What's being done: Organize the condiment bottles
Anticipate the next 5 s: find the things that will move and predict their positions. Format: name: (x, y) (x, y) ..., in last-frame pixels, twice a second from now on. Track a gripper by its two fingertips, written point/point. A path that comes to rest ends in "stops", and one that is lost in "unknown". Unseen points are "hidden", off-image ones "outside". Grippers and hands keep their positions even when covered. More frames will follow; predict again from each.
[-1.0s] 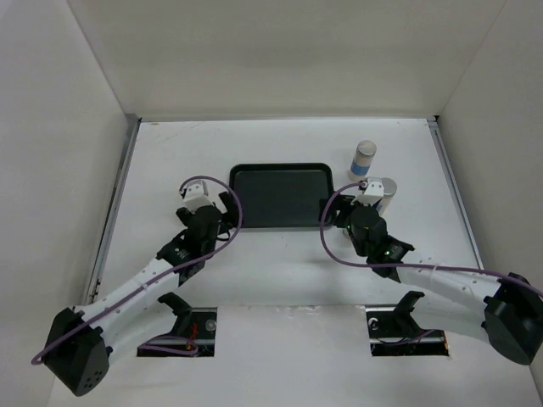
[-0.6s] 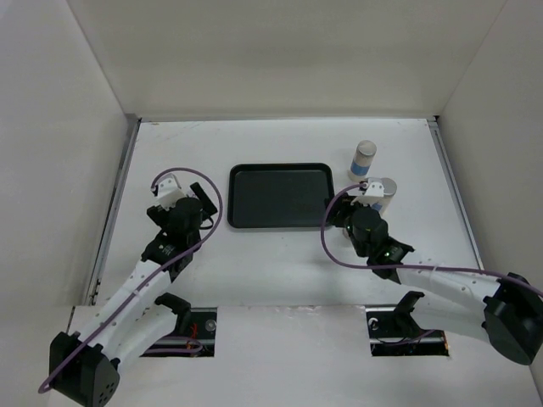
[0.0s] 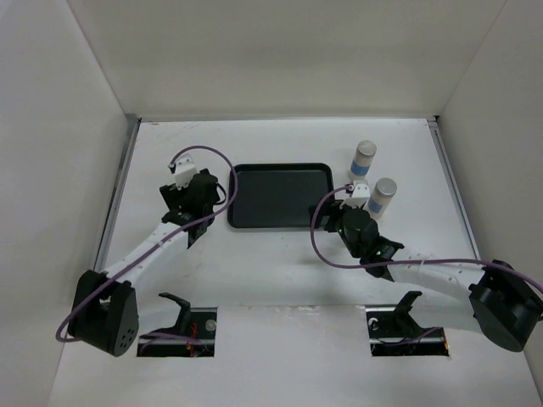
light brown jar with white lid: hidden hidden hidden hidden (354, 226) (354, 226) (354, 226) hidden hidden (253, 209) (253, 209)
robot's left gripper: (177, 200)/(202, 190) (182, 199)/(202, 191) (187, 186)/(206, 178) (233, 168)/(251, 164) (233, 166)/(260, 161) (234, 187)/(241, 185) (240, 211)/(246, 210) (234, 209)/(241, 207) (221, 210)/(228, 206) stops
robot's right gripper: (310, 207)/(334, 206) (306, 210)/(331, 208) (306, 210)/(331, 207) (308, 207)/(333, 205) (314, 201)/(339, 200) (352, 200)/(380, 208) (348, 210)/(376, 217) (345, 217)/(366, 220) (272, 196)/(292, 193) (256, 185)/(284, 180) (353, 140)/(381, 146)

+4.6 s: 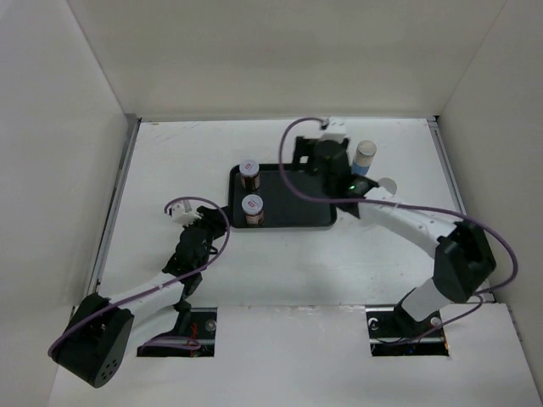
tall white bottle with blue label: (362, 160) (362, 160) (349, 159) (303, 162) (282, 177) stops
tall white bottle with blue label: (381, 198) (381, 198) (381, 198) (381, 198) (381, 198) (381, 198) (370, 194) (330, 185) (312, 196) stops
robot's left gripper: (219, 210)/(226, 207) (220, 212)/(227, 208) (220, 213)/(227, 209) (221, 214)/(228, 210) (221, 213)/(229, 209) (221, 214)/(229, 209) (218, 217)/(234, 208) (213, 217)/(234, 205) (209, 216)/(231, 203) (200, 208)/(225, 191) (189, 210)/(213, 192)
robot's right gripper: (295, 154)/(324, 154) (352, 145)/(380, 149) (356, 143)/(375, 146) (286, 151)/(305, 148) (278, 159)/(307, 154) (378, 177)/(408, 188) (371, 186)/(390, 192) (318, 175)/(338, 175) (299, 179)/(328, 178) (360, 184)/(386, 196) (357, 184)/(382, 197)

